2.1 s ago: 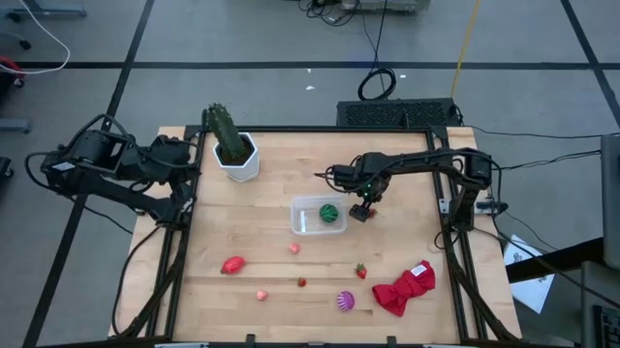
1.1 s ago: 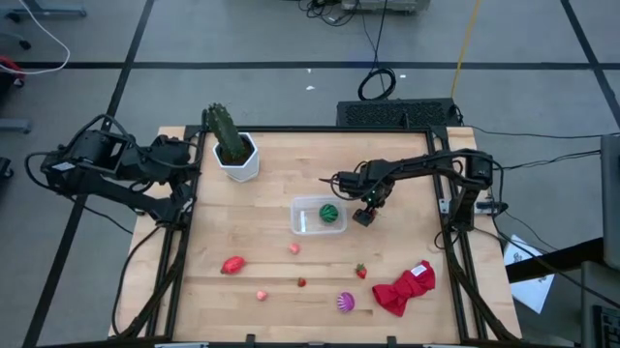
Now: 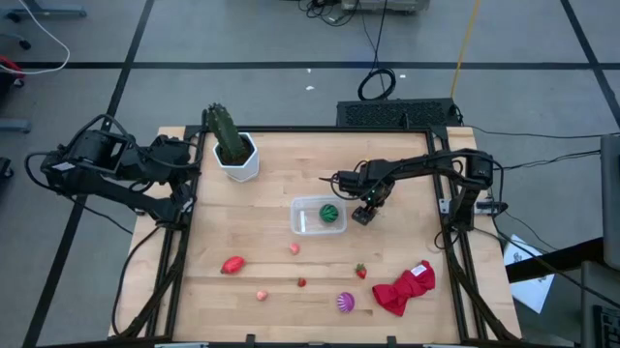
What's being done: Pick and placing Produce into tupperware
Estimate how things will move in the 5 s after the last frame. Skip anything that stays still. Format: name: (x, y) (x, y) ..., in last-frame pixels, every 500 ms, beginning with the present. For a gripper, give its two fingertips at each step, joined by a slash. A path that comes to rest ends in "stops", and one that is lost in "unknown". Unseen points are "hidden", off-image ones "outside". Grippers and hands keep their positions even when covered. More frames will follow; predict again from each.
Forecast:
red toy strawberry: hidden hidden hidden hidden hidden hidden hidden hidden hidden (344, 193) (323, 211)
robot's right gripper: (367, 216)/(377, 204) (369, 214)/(375, 206) (370, 205)/(374, 200) (368, 209)/(376, 200) (371, 215)/(380, 206) (368, 215)/(376, 205) (368, 218)/(376, 208) (370, 215)/(375, 210) (370, 211)/(375, 206) (342, 200)/(346, 194) (321, 218)/(324, 212)

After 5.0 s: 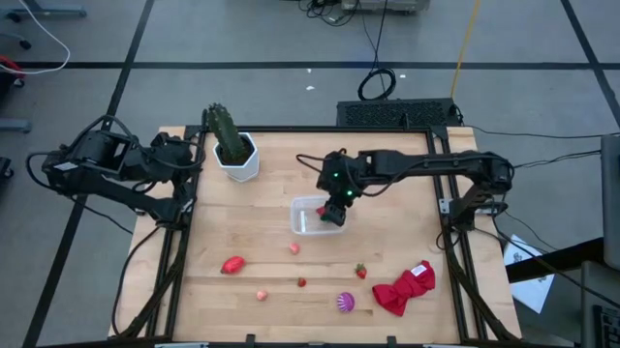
red toy strawberry: (323, 211) (314, 209) (314, 212) hidden hidden hidden hidden hidden hidden hidden (322, 225)
robot's right gripper: (321, 218)/(324, 212) (316, 216)/(317, 207) (317, 219)/(317, 210) (318, 217)/(318, 209) (326, 220)/(327, 212) (328, 221)/(328, 213) (323, 221)/(324, 213) (319, 220)/(320, 212) (318, 221)/(319, 211) (313, 221)/(314, 210) (308, 216)/(309, 205)

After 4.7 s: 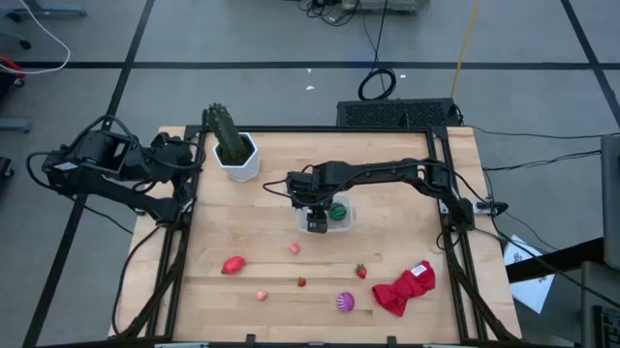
robot's left gripper: (201, 168)/(202, 172) (202, 169)/(204, 172) (231, 196)/(232, 200) (266, 249)/(267, 253) (289, 264)/(290, 267) (297, 258)/(299, 260) (297, 255)/(300, 257) (285, 251)/(287, 253) (283, 251)/(288, 254) (287, 249)/(300, 259) (293, 246)/(305, 259)
robot's right gripper: (313, 221)/(314, 210) (304, 208)/(305, 196) (327, 177)/(326, 163) (343, 182)/(342, 168) (353, 188)/(352, 174) (372, 181)/(370, 166) (384, 178)/(381, 163) stops

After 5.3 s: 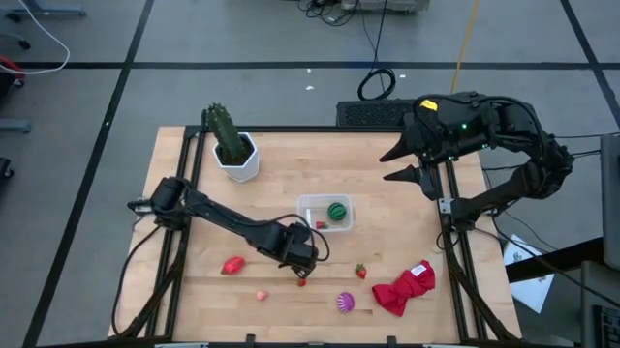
robot's left gripper: (289, 247)/(301, 260) (289, 244)/(302, 256) (292, 242)/(305, 254) (293, 242)/(304, 253) (294, 246)/(301, 253) (291, 252)/(296, 256) (289, 257)/(294, 262) (289, 245)/(294, 249) (307, 204)/(311, 209) (307, 209)/(311, 214) (308, 209)/(312, 215)
robot's right gripper: (384, 178)/(380, 162) (383, 178)/(380, 162) (384, 178)/(380, 162) (384, 178)/(380, 162) (384, 178)/(380, 162) (384, 178)/(380, 162) (384, 178)/(380, 162) (384, 178)/(380, 162) (383, 177)/(380, 161) (382, 177)/(379, 161) (373, 186)/(371, 171)

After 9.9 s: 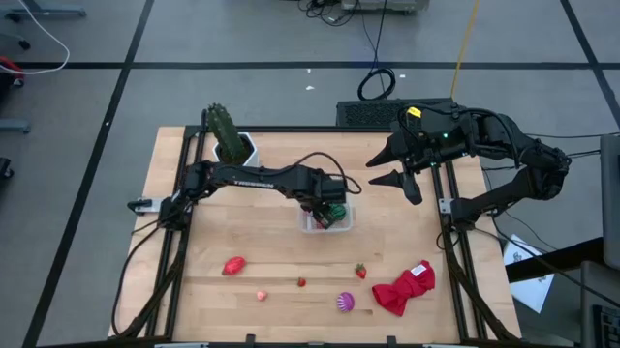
robot's left gripper: (311, 201)/(321, 211) (264, 213)/(277, 223) (237, 259)/(249, 271) (224, 261)/(238, 280) (222, 272)/(235, 296) (226, 270)/(239, 292) (233, 265)/(245, 286) (228, 261)/(239, 282) (228, 259)/(241, 279) (215, 261)/(223, 284) (214, 263)/(219, 287)
robot's right gripper: (369, 182)/(367, 167) (371, 183)/(368, 168) (371, 184)/(369, 168) (371, 183)/(369, 168) (370, 183)/(368, 168) (368, 180)/(366, 166) (365, 177)/(363, 162) (360, 176)/(358, 161) (355, 180)/(353, 166) (353, 179)/(352, 165) (351, 175)/(349, 161)

